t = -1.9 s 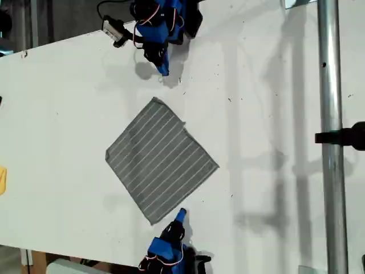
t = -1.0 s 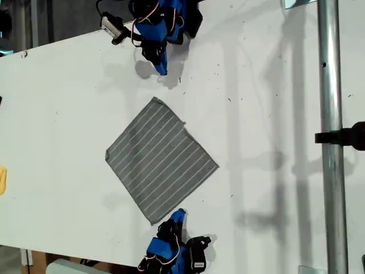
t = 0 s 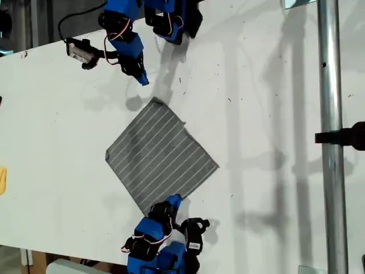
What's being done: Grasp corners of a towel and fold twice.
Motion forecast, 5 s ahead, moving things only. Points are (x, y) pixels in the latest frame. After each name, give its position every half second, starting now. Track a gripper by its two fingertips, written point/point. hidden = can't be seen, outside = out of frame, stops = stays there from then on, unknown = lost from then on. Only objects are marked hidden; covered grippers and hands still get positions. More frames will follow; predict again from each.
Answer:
robot's left gripper: (179, 196)/(179, 195) (181, 183)/(181, 183) (182, 183)/(182, 183) (182, 184)/(182, 183) (183, 184)/(183, 184) (182, 184)/(181, 177) (187, 168)/(191, 158) (197, 157)/(202, 147) (204, 156)/(209, 144) (206, 159)/(210, 149) (205, 162)/(206, 161)
robot's right gripper: (144, 83)/(144, 83) (136, 91)/(134, 83) (147, 92)/(142, 75) (152, 98)/(148, 81) (151, 101)/(151, 100) (151, 103)/(151, 102) stops

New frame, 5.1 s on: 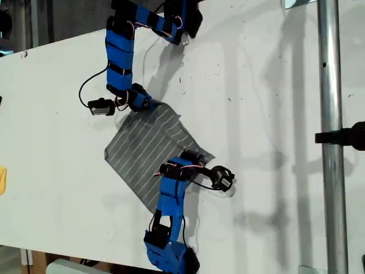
gray striped towel: (157, 155) (155, 159) (159, 161) (160, 160) (161, 159) (161, 158) (159, 158) (164, 159) (179, 156) (185, 155) (179, 155)
robot's left gripper: (206, 162)/(206, 162) (201, 175)/(201, 175) (204, 179)/(206, 172) (200, 183)/(206, 167) (208, 175)/(213, 160) (207, 168)/(211, 157) (206, 169)/(206, 168) (210, 178)/(210, 177) (224, 192)/(225, 191) (229, 200)/(229, 199) (189, 186)/(189, 185)
robot's right gripper: (153, 103)/(153, 103) (155, 103)/(155, 102) (160, 105)/(160, 105) (159, 105)/(159, 105) (160, 105)/(159, 104) (160, 105)/(160, 105) (160, 106)/(160, 106) (173, 109)/(173, 109) (198, 105)/(198, 105) (208, 106)/(208, 106) (170, 116)/(170, 115)

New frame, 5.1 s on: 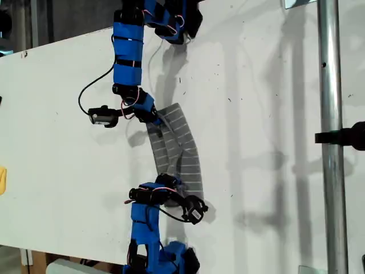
gray striped towel: (177, 155) (156, 157) (152, 158) (154, 156) (154, 152) stops
robot's left gripper: (178, 185)/(178, 184) (144, 197)/(144, 196) (157, 199)/(157, 198) (176, 194)/(176, 193) (175, 200)/(177, 189) (170, 213)/(170, 199) (180, 221)/(178, 211) (200, 223)/(199, 222) (202, 222)/(201, 221) stops
robot's right gripper: (157, 120)/(157, 120) (116, 129)/(116, 129) (128, 123)/(128, 123) (145, 121)/(145, 121) (146, 114)/(144, 105) (137, 99)/(135, 84) (142, 77)/(143, 60) (166, 65)/(169, 48) (146, 82)/(149, 64) (145, 106)/(147, 88) (146, 116)/(146, 116)

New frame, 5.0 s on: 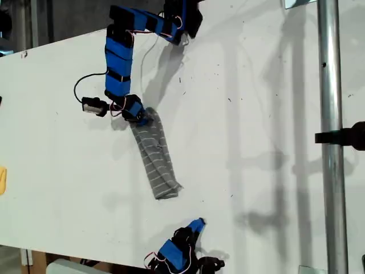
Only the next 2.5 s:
gray striped towel: (155, 153) (163, 109) (173, 101) (173, 104) (173, 107) (172, 109)
robot's right gripper: (146, 116)/(146, 116) (143, 71)/(143, 70) (153, 83)/(153, 83) (167, 117)/(166, 109) (129, 104)/(129, 101) (157, 72)/(157, 71)

